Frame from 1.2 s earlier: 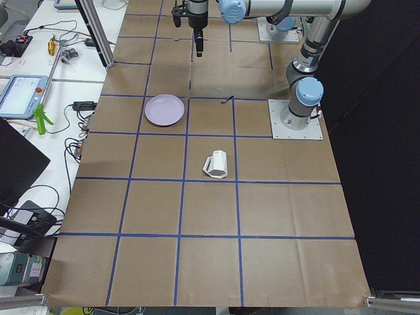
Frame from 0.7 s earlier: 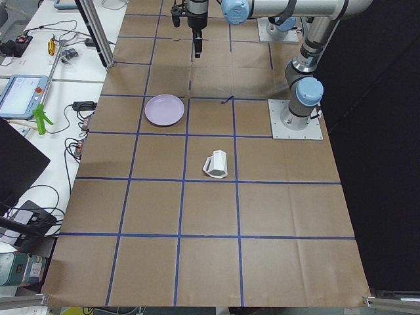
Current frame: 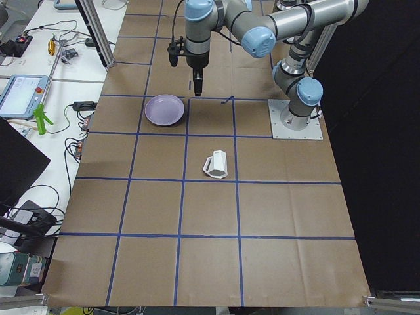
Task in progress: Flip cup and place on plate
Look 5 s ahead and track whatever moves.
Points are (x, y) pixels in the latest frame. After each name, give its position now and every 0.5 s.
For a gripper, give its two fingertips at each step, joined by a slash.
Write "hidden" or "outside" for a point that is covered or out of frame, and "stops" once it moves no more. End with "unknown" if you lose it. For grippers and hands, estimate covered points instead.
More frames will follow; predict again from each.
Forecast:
white faceted cup: (217, 164) (217, 164) (217, 164) (217, 164) (216, 163) (216, 161) (211, 150) (198, 124) (185, 98) (174, 96) (166, 100)
black two-finger gripper: (198, 96)/(198, 91) (204, 117)/(204, 115) (209, 138)/(209, 140) (215, 158)/(215, 165) (216, 161)/(216, 167) (217, 161)/(216, 165) (212, 150)/(211, 152) (198, 123)/(197, 123) (184, 95)/(182, 93) (174, 89)/(172, 87) (166, 92)/(165, 90)

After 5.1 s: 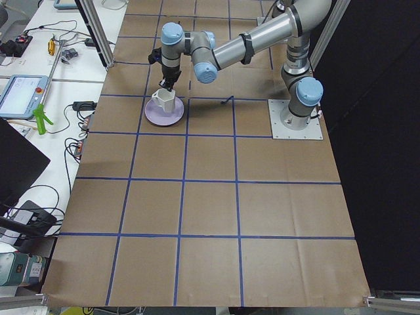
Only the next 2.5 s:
black two-finger gripper: (165, 93)/(163, 91) (165, 94)/(161, 91) (164, 89)/(160, 85) (167, 81)/(162, 76) (180, 64)/(176, 60) (192, 50)/(189, 45)

